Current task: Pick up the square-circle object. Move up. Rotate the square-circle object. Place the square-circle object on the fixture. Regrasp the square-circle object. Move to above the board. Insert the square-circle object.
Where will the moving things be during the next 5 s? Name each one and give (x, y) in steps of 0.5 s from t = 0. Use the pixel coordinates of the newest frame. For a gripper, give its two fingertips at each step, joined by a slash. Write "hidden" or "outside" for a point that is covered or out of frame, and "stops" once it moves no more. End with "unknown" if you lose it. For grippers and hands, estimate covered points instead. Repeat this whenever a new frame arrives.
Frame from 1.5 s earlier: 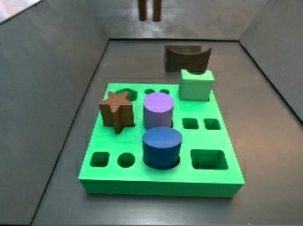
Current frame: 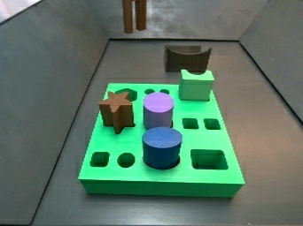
brown two-pronged square-circle object: (134, 0) (133, 0) (133, 0) (132, 2) (132, 17) (134, 36) (134, 41) stops
gripper: outside outside outside outside (141, 4)/(126, 4) (142, 29)/(128, 29) (142, 31)/(129, 31) (142, 31)/(129, 31) (152, 19)/(120, 19) (150, 4)/(118, 2) (148, 6)/(120, 2)

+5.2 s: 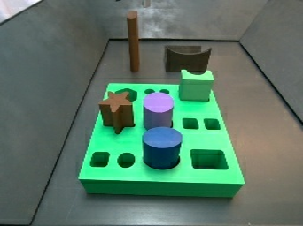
brown two-pronged square-circle object: (134, 41) (134, 41) (134, 41) (134, 41) (134, 41) (132, 36) (128, 24) (123, 14) (119, 4) (118, 0) (125, 0)
gripper: (147, 7)/(122, 2) (142, 8)/(126, 1) (136, 8)/(131, 0) (133, 9)/(134, 1) (133, 29)/(135, 19) (134, 33)/(135, 29) (127, 10)/(128, 6) outside outside outside outside

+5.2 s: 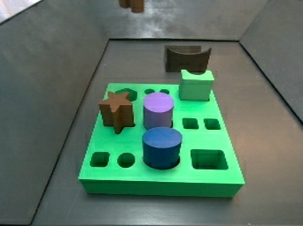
brown two-pronged square-circle object: (129, 0) (145, 0) (146, 0) (123, 0) (87, 28) (74, 61) (73, 85) (81, 97) (90, 108) (96, 113) (97, 115)
gripper: outside outside outside outside (108, 1)/outside (88, 57)/(48, 56) (98, 78)/(60, 78) (105, 91)/(70, 91) (111, 104)/(78, 104) (117, 108)/(84, 107) (118, 110)/(86, 108)

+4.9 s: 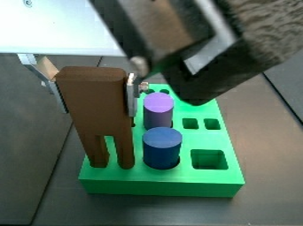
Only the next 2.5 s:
brown two-pronged square-circle object: (98, 115) (91, 117) (87, 123) (95, 122) (107, 114) (116, 108)
green board with shaped holes: (161, 137) (155, 135) (152, 138) (155, 135) (159, 123) (162, 114)
brown star peg: (116, 112) (113, 109) hidden hidden hidden (123, 92)
purple cylinder peg: (158, 112) (154, 111) hidden hidden (157, 101) (160, 93)
blue oval peg: (162, 148) (154, 146) (152, 149) (154, 146) (159, 132) (162, 122)
gripper: (119, 110)/(87, 109) (111, 114)/(81, 113) (107, 122)/(77, 121) (112, 124)/(82, 123) (126, 114)/(100, 114) (131, 110)/(106, 110)

